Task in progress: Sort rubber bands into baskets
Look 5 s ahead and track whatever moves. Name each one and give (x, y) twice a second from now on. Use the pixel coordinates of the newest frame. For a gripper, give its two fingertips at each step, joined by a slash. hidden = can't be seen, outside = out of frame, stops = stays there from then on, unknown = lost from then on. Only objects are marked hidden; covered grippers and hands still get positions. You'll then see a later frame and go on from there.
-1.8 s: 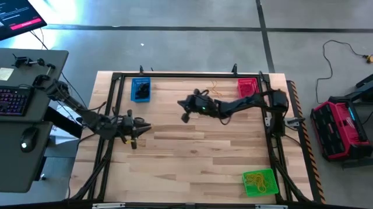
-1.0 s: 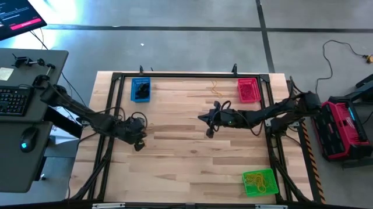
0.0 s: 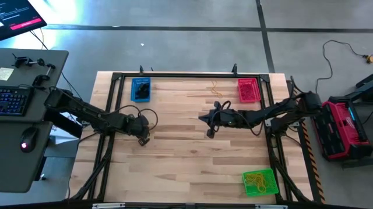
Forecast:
yellow rubber band: hidden (170, 133) (178, 132) (188, 131) (192, 131) (195, 131) (203, 136) (226, 149) (249, 162) (267, 174) (267, 180)
robot's left gripper: (143, 131)/(144, 131) (163, 133)/(163, 133) (176, 132)/(176, 132) (188, 130)/(188, 130) (190, 129)/(190, 129) (191, 130)/(191, 130) (191, 133)/(191, 136) (191, 136)/(191, 138) (195, 138)/(195, 138) stops
robot's right gripper: (199, 118)/(199, 118) (200, 127)/(201, 126) (196, 134)/(197, 127) (192, 132)/(194, 125) (193, 132)/(194, 125) (194, 130)/(194, 129) (204, 134)/(204, 134) (229, 151)/(229, 151) (253, 170)/(253, 170) (272, 177)/(272, 177) (268, 187)/(268, 187)

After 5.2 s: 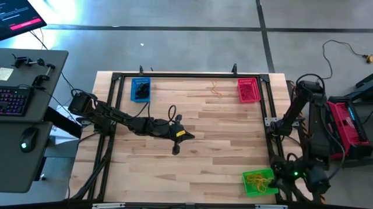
yellow rubber band: (268, 181) (260, 181) (254, 182) stops
yellow rubber band: (216, 89) (216, 89) (216, 89) (216, 89) (216, 89) (216, 89) (216, 89) (216, 89) (216, 89) (216, 89) (219, 101)
robot's left gripper: (195, 137)/(195, 137) (195, 137)/(195, 137) (195, 138)/(195, 138) (194, 138)/(194, 138) (193, 137)/(193, 137) (188, 133)/(188, 133) (183, 135)/(183, 135) stops
robot's right gripper: (269, 187)/(269, 187) (262, 183)/(262, 183) (255, 180)/(255, 180) (258, 182)/(259, 181) (261, 180)/(266, 176) (254, 157)/(254, 156) (226, 136)/(226, 136) (217, 105)/(219, 103) (217, 95)/(221, 93) (216, 94)/(220, 92) (216, 96)/(216, 95)

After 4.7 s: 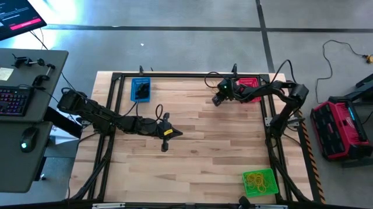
yellow rubber band: (216, 89) (222, 109) (228, 128) (235, 148) (251, 168) (260, 179) (259, 182) (255, 183) (252, 184) stops
robot's left gripper: (183, 134)/(183, 134) (183, 134)/(183, 134) (182, 134)/(182, 134) (183, 134)/(183, 135) (182, 135)/(182, 135) (182, 135)/(182, 135) (182, 135)/(182, 135) (182, 135)/(182, 135) (181, 134)/(181, 134) (168, 134)/(168, 134) (149, 135)/(149, 135)
robot's right gripper: (216, 95)/(219, 93) (214, 98)/(214, 97) (221, 116)/(221, 116) (235, 145)/(235, 145) (259, 164)/(259, 164) (272, 179)/(272, 179) (272, 179)/(272, 179) (262, 176)/(262, 176) (254, 175)/(257, 173) (250, 170)/(250, 169) (225, 145)/(225, 145)

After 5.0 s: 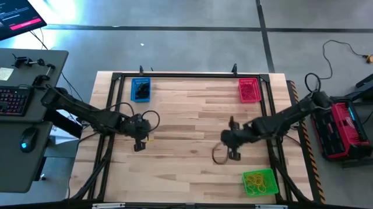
black rubber band: hidden hidden (148, 122) (151, 119) (153, 116) (155, 111) (153, 99) (152, 87) (150, 78) hidden hidden
robot's left gripper: (149, 135)/(149, 135) (142, 129)/(143, 133) (142, 121)/(143, 125) (139, 119)/(141, 124) (140, 121)/(140, 123) (147, 113)/(147, 113) (145, 97)/(145, 97) (146, 90)/(146, 91) (146, 89)/(149, 91) (157, 87)/(159, 90) (164, 101)/(165, 104)
robot's right gripper: (225, 145)/(225, 145) (219, 135)/(219, 135) (218, 135)/(218, 135) (218, 135)/(218, 135) (217, 135)/(217, 135) (216, 135)/(216, 135) (214, 135)/(214, 135) (214, 135)/(214, 135) (214, 134)/(214, 134) (206, 129)/(206, 129) (205, 121)/(205, 121)

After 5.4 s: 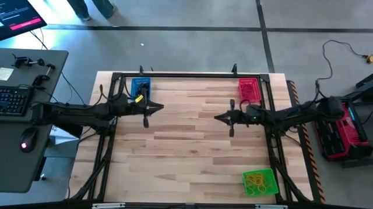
robot's left gripper: (164, 106)/(164, 107) (163, 107)/(163, 107) (153, 110)/(153, 110) (146, 113)/(146, 113) (146, 115)/(146, 115) (146, 111)/(146, 111) stops
robot's right gripper: (214, 118)/(214, 118) (222, 115)/(222, 115) (223, 112)/(223, 112) (223, 113)/(223, 113) (226, 113)/(226, 113) (234, 109)/(234, 109) (236, 106)/(236, 106) stops

